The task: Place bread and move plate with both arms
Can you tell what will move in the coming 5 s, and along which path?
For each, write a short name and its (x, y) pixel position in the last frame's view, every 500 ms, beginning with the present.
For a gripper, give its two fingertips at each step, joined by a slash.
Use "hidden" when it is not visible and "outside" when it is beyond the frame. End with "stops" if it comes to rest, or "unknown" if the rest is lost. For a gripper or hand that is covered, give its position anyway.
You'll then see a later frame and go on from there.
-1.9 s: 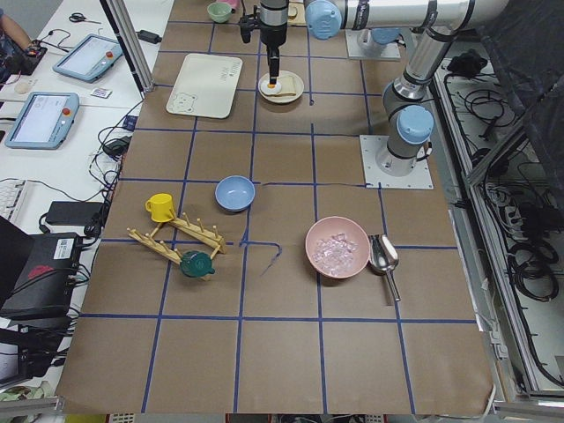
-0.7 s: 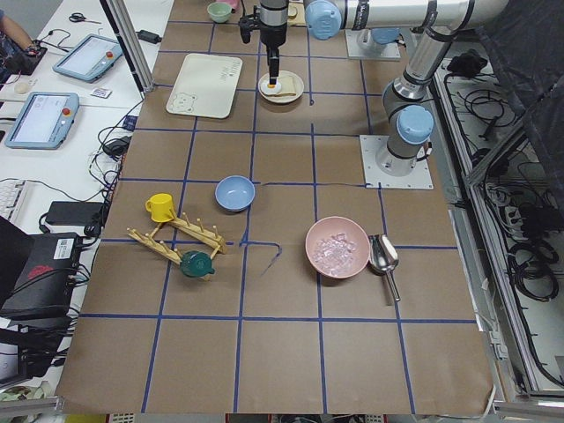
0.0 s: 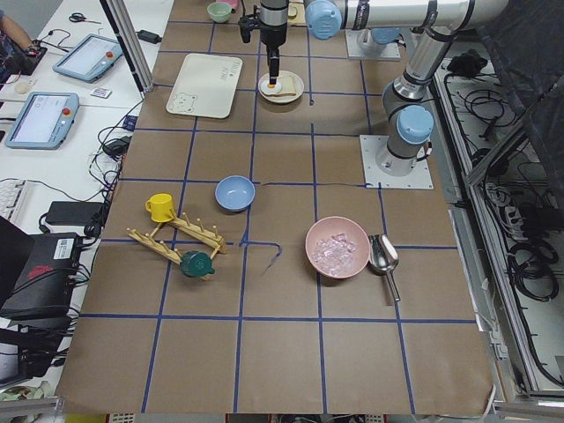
robot's right gripper: outside outside outside (272, 4)/outside (277, 10)/outside (280, 13)/(281, 6) (281, 16)/(282, 10) (283, 19)/(284, 13) (284, 18)/(285, 16) (283, 14)/(284, 14) (275, 1)/outside

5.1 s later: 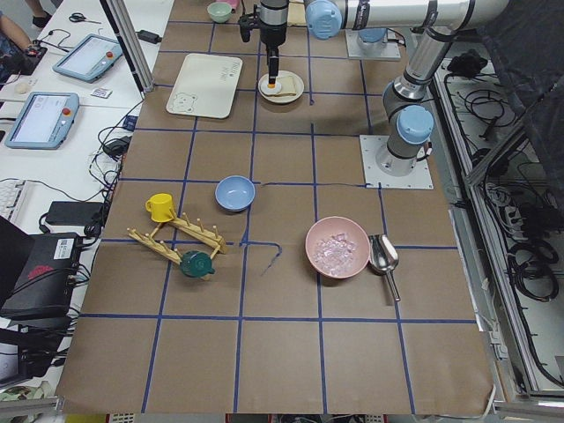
bread slice with brown crust: hidden hidden hidden (266, 63) (275, 76) (279, 83) (280, 84) (280, 84) (280, 84) (280, 84) hidden
robot's left gripper: (272, 86)/(270, 69) (272, 86)/(270, 69) (273, 86)/(270, 69) (273, 86)/(270, 69) (273, 86)/(270, 69) (273, 86)/(270, 69) (271, 91)/(269, 74) (270, 95)/(268, 78) (270, 102)/(268, 85) (271, 107)/(271, 91) (279, 109)/(278, 96)
robot's right gripper: outside (262, 17)/(262, 16) (265, 50)/(265, 50) (274, 72)/(274, 72) (281, 80)/(281, 79) (278, 85)/(279, 79) (266, 54)/(266, 40) (256, 0)/outside outside outside outside

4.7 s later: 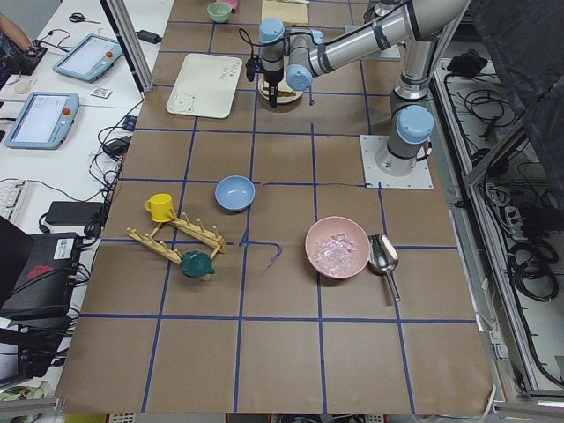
bread slice with brown crust: (280, 84) hidden hidden hidden hidden hidden hidden hidden hidden hidden (210, 78)
round cream plate: (281, 87) (281, 87) (281, 87) (279, 86) (267, 79) (255, 72) (237, 76) (219, 81) (211, 84) stops
bread slice with fried egg: (279, 86) hidden hidden hidden hidden hidden hidden hidden hidden hidden (210, 84)
robot's left gripper: (275, 109)/(275, 93) (280, 110)/(279, 98) (280, 111)/(279, 99) (279, 108)/(279, 103) (271, 99)/(271, 98) (257, 91)/(257, 90) (230, 92)/(230, 91) (210, 98)/(211, 97) (209, 103)/(209, 101) (206, 107)/(208, 90) (207, 93)/(209, 74)

